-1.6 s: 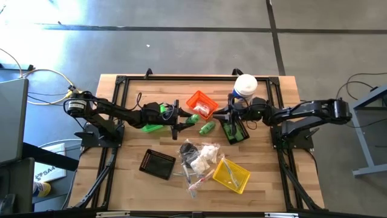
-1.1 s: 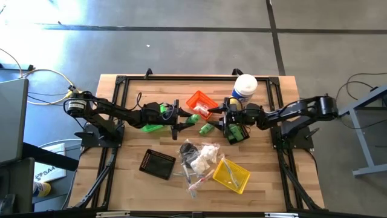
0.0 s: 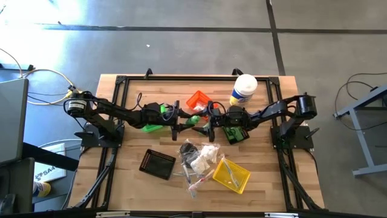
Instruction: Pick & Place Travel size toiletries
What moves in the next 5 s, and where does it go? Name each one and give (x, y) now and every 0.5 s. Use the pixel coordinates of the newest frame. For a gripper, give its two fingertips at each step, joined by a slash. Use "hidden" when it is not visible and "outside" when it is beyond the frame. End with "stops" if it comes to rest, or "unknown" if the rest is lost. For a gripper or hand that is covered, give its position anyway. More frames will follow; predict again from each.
small green bottle: (192, 121) (193, 121) (194, 121) (197, 120) (200, 119) (221, 118) (231, 124) (232, 125) stops
robot's right gripper: (193, 128)/(192, 117) (192, 126)/(192, 118) (192, 125)/(192, 119) (192, 125)/(193, 119) (199, 121)/(200, 115) (222, 120)/(224, 115) (231, 130)/(233, 126) (230, 132)/(233, 126) (224, 127)/(225, 121) (215, 119)/(215, 114) (215, 118)/(215, 114)

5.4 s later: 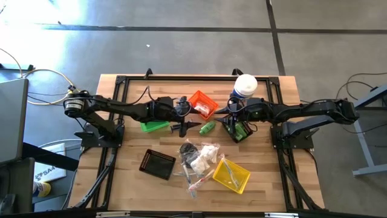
robot's left gripper: (201, 113)/(202, 123) (201, 125)/(201, 135) (186, 128)/(187, 138) (185, 119)/(188, 127) (184, 122)/(187, 130) stops

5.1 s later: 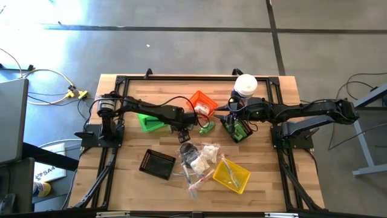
robot's left gripper: (181, 123)/(184, 131) (181, 124)/(185, 132) (182, 128)/(185, 136) (182, 124)/(184, 132) (183, 118)/(186, 127) (182, 118)/(185, 127) (181, 120)/(184, 128) (181, 118)/(184, 127) (181, 118)/(184, 126) (180, 116)/(183, 125) (180, 114)/(182, 122)

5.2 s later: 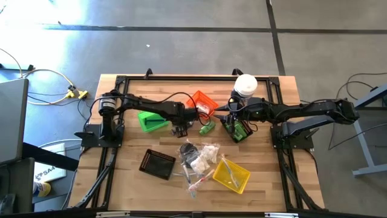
blue disposable razor: (183, 124) (183, 124) (183, 124) (183, 124) (183, 124) (183, 124) (183, 124) (183, 124) (183, 123) (180, 117) hidden
robot's left gripper: (181, 117)/(182, 125) (178, 116)/(179, 124) (179, 118)/(179, 126) (179, 119)/(179, 127) (179, 119)/(179, 128) (179, 121)/(179, 126) (179, 122)/(179, 125) (179, 123)/(179, 124) (180, 123)/(180, 124) (179, 117)/(179, 118) (162, 113)/(162, 114)

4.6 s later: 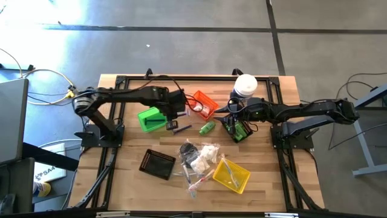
blue disposable razor: (180, 115) hidden hidden hidden hidden (154, 117) stops
robot's left gripper: (176, 116)/(176, 117) (160, 115)/(161, 116) (152, 119)/(153, 120) (152, 120)/(153, 120) (151, 119)/(154, 121) (159, 113)/(162, 117) (165, 109)/(169, 113) (175, 116)/(177, 121) (185, 137)/(185, 139) stops
robot's right gripper: (214, 117)/(215, 113) (215, 118)/(215, 113) (215, 118)/(215, 113) (215, 118)/(215, 113) (215, 118)/(215, 113) (215, 118)/(215, 113) (214, 116)/(214, 111) (214, 118)/(214, 113) (215, 121)/(215, 117) (216, 132)/(216, 127) (218, 138)/(218, 133)

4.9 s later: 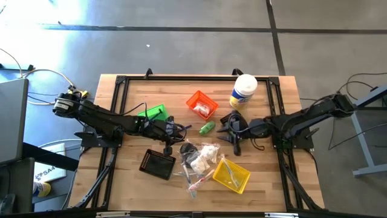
robot's left gripper: (185, 139)/(185, 140) (187, 140)/(187, 142) (191, 144)/(190, 146) (189, 151)/(189, 153) (189, 153)/(189, 155) (191, 156)/(191, 159) (191, 146)/(195, 155) (191, 148)/(198, 158) (192, 152)/(198, 161) (193, 154)/(200, 163) (195, 156)/(198, 161)
robot's right gripper: (218, 137)/(218, 132) (224, 132)/(224, 127) (236, 128)/(236, 126) (241, 126)/(241, 126) (241, 128)/(241, 128) stops

